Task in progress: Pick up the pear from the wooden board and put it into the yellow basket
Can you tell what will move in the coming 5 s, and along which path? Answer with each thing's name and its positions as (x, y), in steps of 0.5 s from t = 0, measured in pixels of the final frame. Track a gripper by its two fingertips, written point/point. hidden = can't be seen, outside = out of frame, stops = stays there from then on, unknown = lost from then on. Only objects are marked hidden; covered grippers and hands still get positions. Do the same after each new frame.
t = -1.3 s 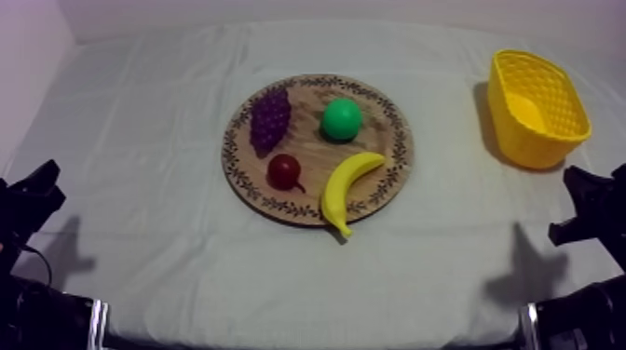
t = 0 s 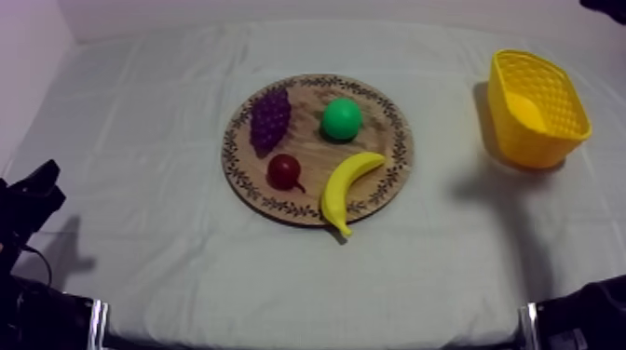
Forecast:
green round pear: (341, 119) (341, 119) (341, 119) (341, 119) (341, 119) (341, 119) (341, 119) (341, 119) (345, 116) (427, 59) (507, 24)
robot's right gripper: (587, 10)/(587, 10) outside outside (381, 33)/(416, 38) (341, 66)/(401, 69) (329, 97)/(385, 97) (319, 117)/(374, 114) (318, 122)/(368, 119) (328, 122)/(366, 118) (375, 55)/(416, 57) (485, 24)/(524, 37)

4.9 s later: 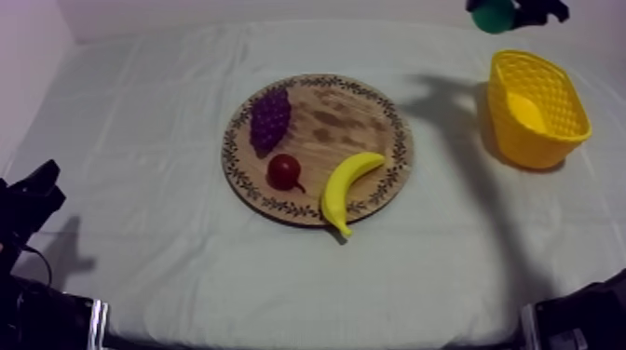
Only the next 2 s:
green round pear: (493, 13) (535, 73) (528, 105) (518, 94) (518, 94)
robot's right gripper: (467, 16)/(507, 28) (523, 65)/(559, 80) (536, 61)/(584, 82) (595, 44)/(605, 48) (589, 140)/(589, 140)

